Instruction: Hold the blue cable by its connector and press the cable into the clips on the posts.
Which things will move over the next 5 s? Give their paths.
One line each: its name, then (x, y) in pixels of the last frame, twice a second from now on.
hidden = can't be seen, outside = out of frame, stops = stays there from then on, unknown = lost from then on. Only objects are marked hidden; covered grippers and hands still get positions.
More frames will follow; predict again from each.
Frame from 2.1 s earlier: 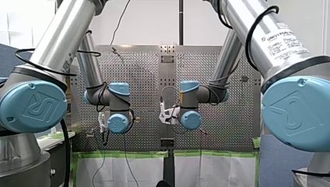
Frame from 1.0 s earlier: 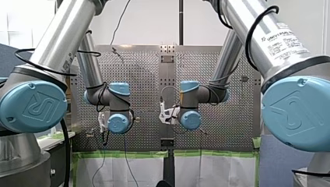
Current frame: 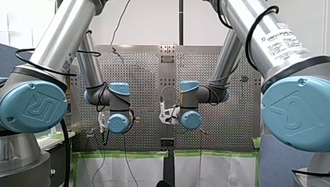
robot's right gripper: (176, 111) (176, 111) (176, 111) (176, 111) (176, 111) (176, 111) (176, 111) (176, 111) (176, 111) (170, 116) (169, 128)

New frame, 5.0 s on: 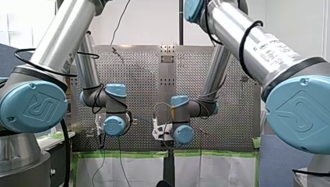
blue cable: (126, 139) (126, 134) (125, 129) (125, 122) (125, 113) (123, 111) (120, 109) (118, 107) (114, 106) (111, 105) (107, 101)
robot's left gripper: (128, 116) (127, 109) (124, 100) (123, 85) (120, 72) (117, 68) (112, 64) (108, 57) (106, 55) (102, 54) (100, 47)
robot's right gripper: (169, 128) (168, 122) (168, 108) (164, 87) (163, 66) (162, 69) (157, 58) (156, 54) (155, 59) (154, 57) (153, 52)

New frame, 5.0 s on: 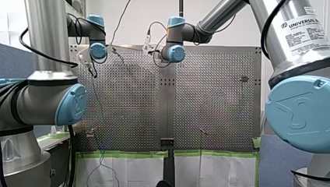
robot's right gripper: (153, 52) (150, 52) (152, 53) (153, 54) (155, 54) (158, 53) (157, 46) (156, 51) (155, 53) stops

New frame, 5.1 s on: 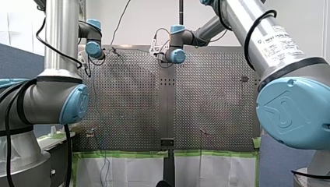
blue cable: (106, 102) (105, 102) (107, 103) (112, 104) (113, 103) (113, 103) (114, 103) (116, 104) (124, 110) (139, 114) (150, 117)
robot's left gripper: (101, 55) (98, 58) (104, 59) (108, 52) (109, 49) (109, 49) (109, 49) (113, 53) (119, 67) (131, 66) (135, 66)

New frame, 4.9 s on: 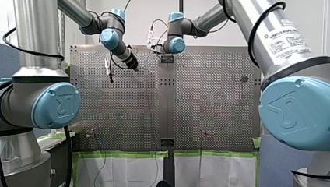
blue cable: (150, 117) (151, 119) (152, 120) (152, 120) (152, 120) (151, 120) (150, 120) (148, 120) (140, 118) (132, 115) (127, 110)
robot's left gripper: (135, 66) (132, 65) (134, 69) (139, 70) (144, 67) (146, 68) (149, 68) (146, 69) (141, 70) (133, 61) (124, 61)
robot's right gripper: (154, 49) (157, 55) (157, 56) (156, 56) (156, 56) (155, 56) stops

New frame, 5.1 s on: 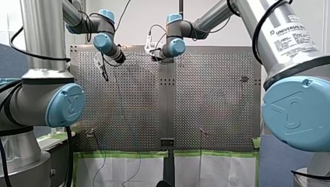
blue cable: (126, 109) (118, 107) (114, 105) (111, 102) (111, 103) (110, 103) (107, 103) stops
robot's left gripper: (122, 59) (114, 57) (108, 54) (103, 50) (103, 49) (104, 52) (103, 54) (103, 51) (102, 51) (104, 53) (103, 54)
robot's right gripper: (153, 56) (149, 59) (144, 57) (144, 51) (144, 49) (145, 52) (146, 53) (149, 54) (154, 54) (159, 55) (162, 55)

